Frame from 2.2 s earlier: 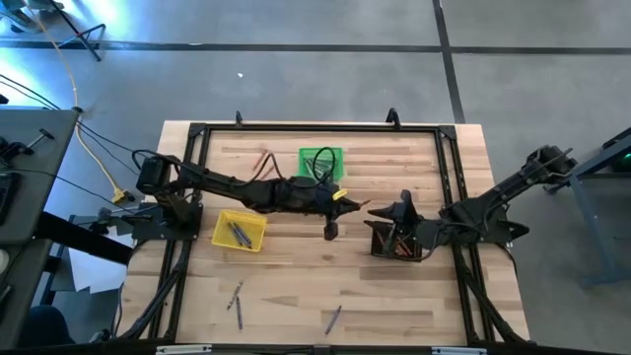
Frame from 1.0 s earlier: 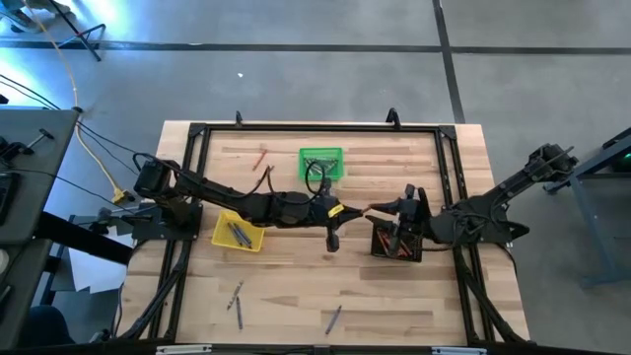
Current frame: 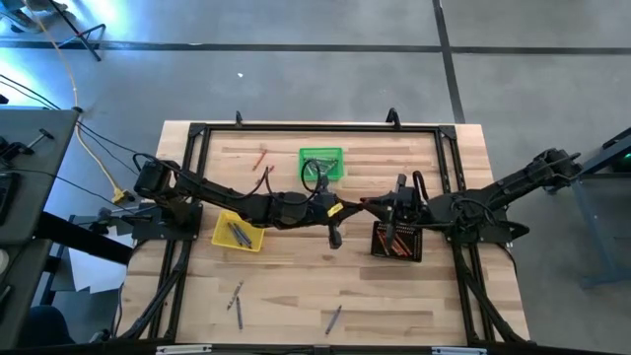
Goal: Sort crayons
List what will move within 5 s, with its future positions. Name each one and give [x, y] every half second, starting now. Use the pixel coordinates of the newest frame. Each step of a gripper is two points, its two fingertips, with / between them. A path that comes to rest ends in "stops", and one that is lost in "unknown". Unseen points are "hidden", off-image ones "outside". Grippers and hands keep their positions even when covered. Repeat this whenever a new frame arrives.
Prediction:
orange crayon: [363, 205] [378, 193] [392, 238] [386, 244] hidden [390, 243] stops
blue crayon: [333, 320] [333, 320] [333, 320] [333, 320] [333, 320] [333, 320] hidden hidden hidden hidden [279, 277]
robot's left gripper: [362, 207]/[363, 207] [361, 206]/[363, 216] [358, 207]/[360, 218] [346, 228]/[348, 238] [314, 264]/[316, 273] [296, 295]/[298, 304] [315, 304]/[317, 314] [334, 310]/[335, 320] [340, 313]/[341, 324] stops
robot's right gripper: [360, 202]/[360, 202] [371, 190]/[371, 190] [396, 228]/[396, 228] [390, 246]/[393, 241] [377, 276]/[378, 271] [362, 301]/[363, 296] [368, 324]/[368, 317] [383, 318]/[382, 312] [402, 323]/[402, 316] [415, 333]/[415, 326] [413, 331]/[414, 324]

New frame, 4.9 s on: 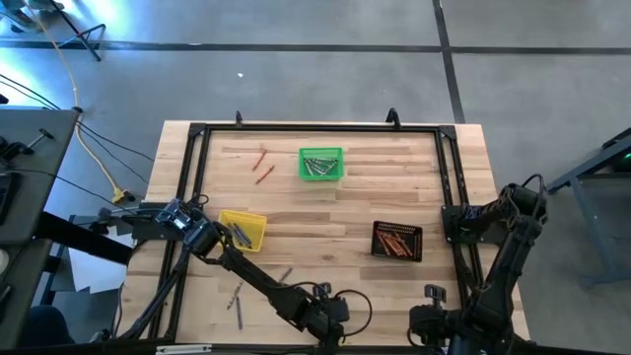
blue crayon: [282, 280] [265, 264] [260, 261] [255, 257] stops
robot's left gripper: [340, 315]/[342, 325] [349, 306]/[351, 317] [302, 278]/[305, 287] [260, 314]/[265, 323] [245, 327]/[252, 335] [243, 320]/[251, 327] [235, 319]/[244, 323] [236, 318]/[246, 322] stops
robot's right gripper: [413, 332]/[414, 325] [409, 327]/[410, 320] [409, 327]/[409, 320] [415, 331]/[415, 324] [418, 333]/[418, 326] [428, 340]/[427, 333] [430, 341]/[429, 333] [427, 338]/[425, 331] [417, 329]/[415, 322] stops

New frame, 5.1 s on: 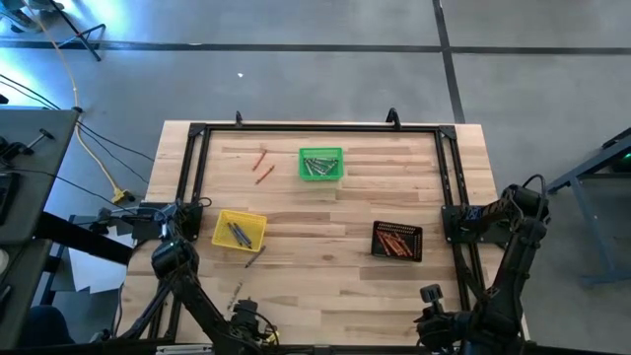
blue crayon: [246, 313] hidden hidden hidden hidden [269, 225] [247, 223] [240, 224] [241, 226] [242, 226] hidden
robot's left gripper: [242, 321]/[244, 321] [262, 328]/[262, 328] [294, 301]/[294, 301] [317, 262]/[317, 262] [303, 242]/[303, 242] [264, 233]/[264, 233] [239, 228]/[239, 228] [239, 233]/[239, 233] [242, 235]/[242, 235] stops
robot's right gripper: [418, 330]/[416, 323] [418, 330]/[416, 323] [418, 330]/[416, 323] [414, 316]/[414, 309] [401, 259]/[402, 253] [398, 198]/[401, 193] [399, 205]/[401, 200] stops

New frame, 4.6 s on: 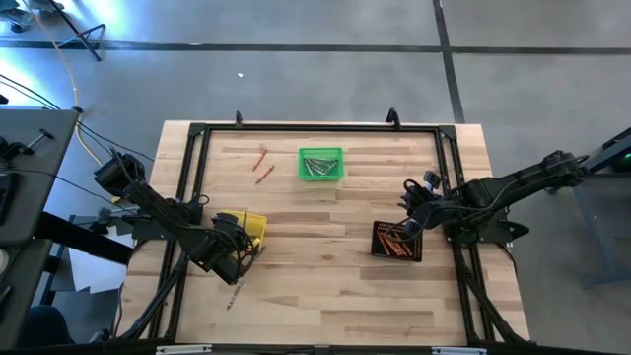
robot's left gripper: [243, 235]/[244, 235] [242, 236]/[245, 236] [253, 236]/[256, 238] [288, 276]/[291, 279] [256, 307]/[260, 309] [237, 304]/[243, 306] [231, 296]/[240, 299] [231, 294]/[240, 298] [232, 295]/[237, 296] [239, 299]/[239, 299] [270, 293]/[270, 293]

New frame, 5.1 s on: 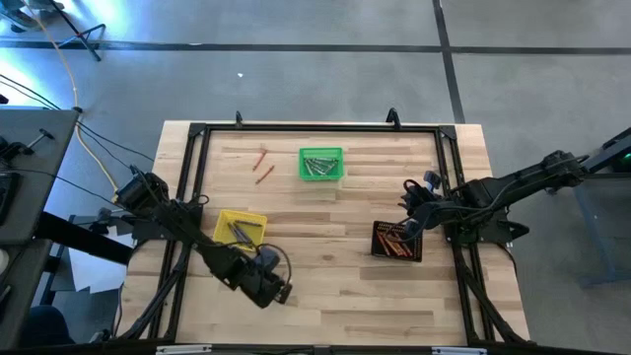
green crayon: hidden [318, 250] [333, 198] [326, 159] [320, 148] [325, 161] [329, 171] stops
robot's left gripper: [279, 287]/[279, 287] [320, 252]/[320, 252] [336, 198]/[336, 198] [328, 159]/[328, 159] [322, 146]/[322, 146] [321, 153]/[321, 153] [321, 169]/[321, 169] [326, 166]/[327, 166] [328, 160]/[333, 163] [295, 150]/[299, 154] [257, 177]/[261, 181]
robot's right gripper: [399, 203]/[401, 198] [399, 203]/[401, 198] [399, 190]/[402, 185] [401, 182]/[404, 177] stops

